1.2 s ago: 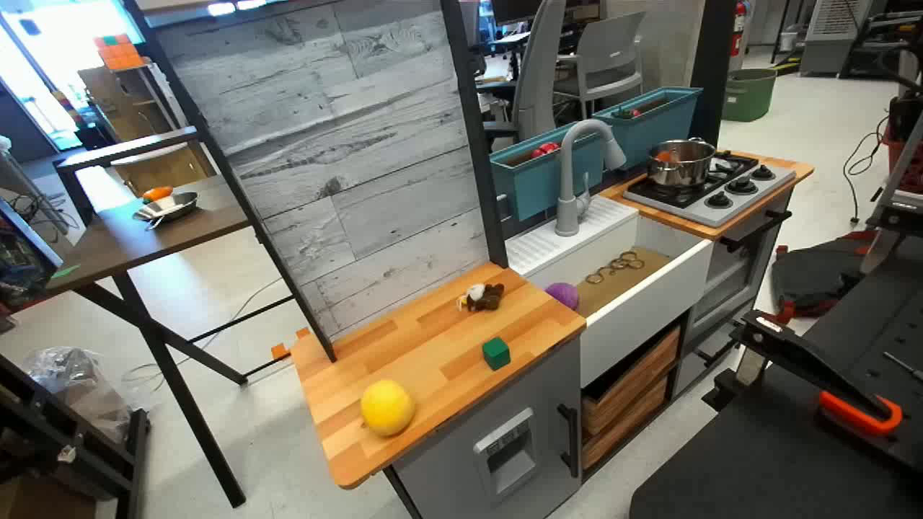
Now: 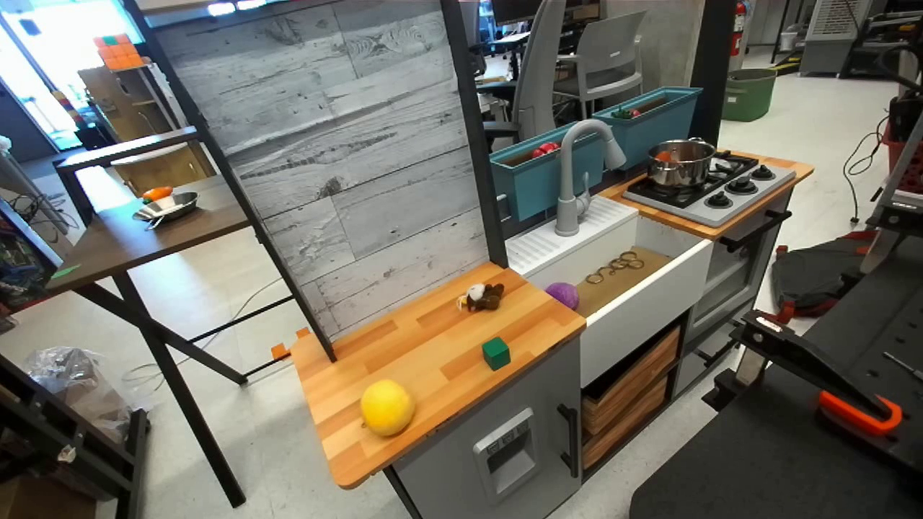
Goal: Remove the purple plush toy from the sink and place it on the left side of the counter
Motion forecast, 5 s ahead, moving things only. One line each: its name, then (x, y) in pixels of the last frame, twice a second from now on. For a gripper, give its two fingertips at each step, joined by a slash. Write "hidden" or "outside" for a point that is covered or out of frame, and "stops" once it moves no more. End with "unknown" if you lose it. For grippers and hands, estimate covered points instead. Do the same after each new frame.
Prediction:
purple plush toy: (561, 298) (561, 298) (561, 298) (561, 298) (561, 298) (561, 298) (560, 299) (558, 300) (557, 299) (562, 285) (566, 270)
black robot gripper: outside outside (747, 62)/(819, 27) (684, 140)/(752, 115) (611, 229)/(674, 216) (572, 283)/(626, 274) (560, 291)/(611, 284) (550, 295)/(597, 290) (542, 296)/(585, 294) (551, 279)/(583, 279) (560, 263)/(581, 264)

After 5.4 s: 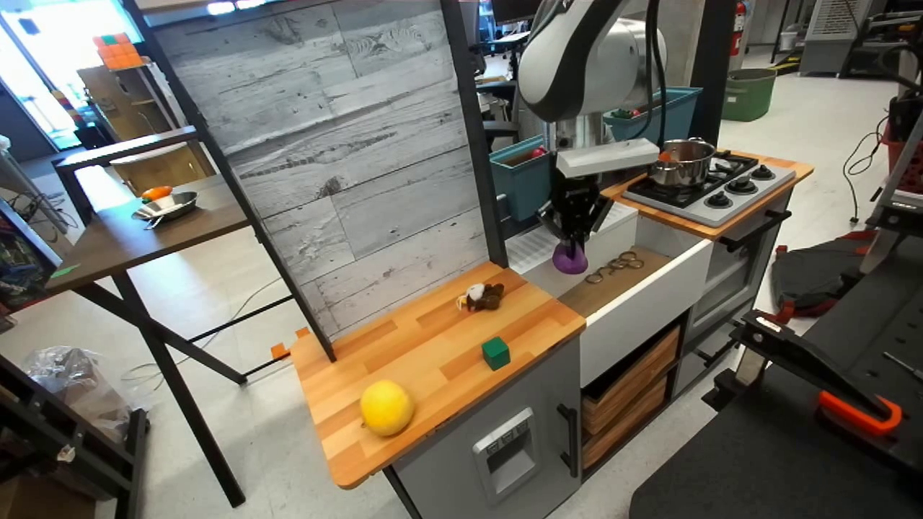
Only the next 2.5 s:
purple plush toy: (570, 258) (558, 276) (547, 293) (544, 314) (533, 310) (532, 308)
black robot gripper: (567, 249)/(580, 252) (555, 267)/(568, 271) (544, 285)/(555, 290) (541, 306)/(552, 312) (527, 304)/(545, 307) (521, 307)/(557, 303)

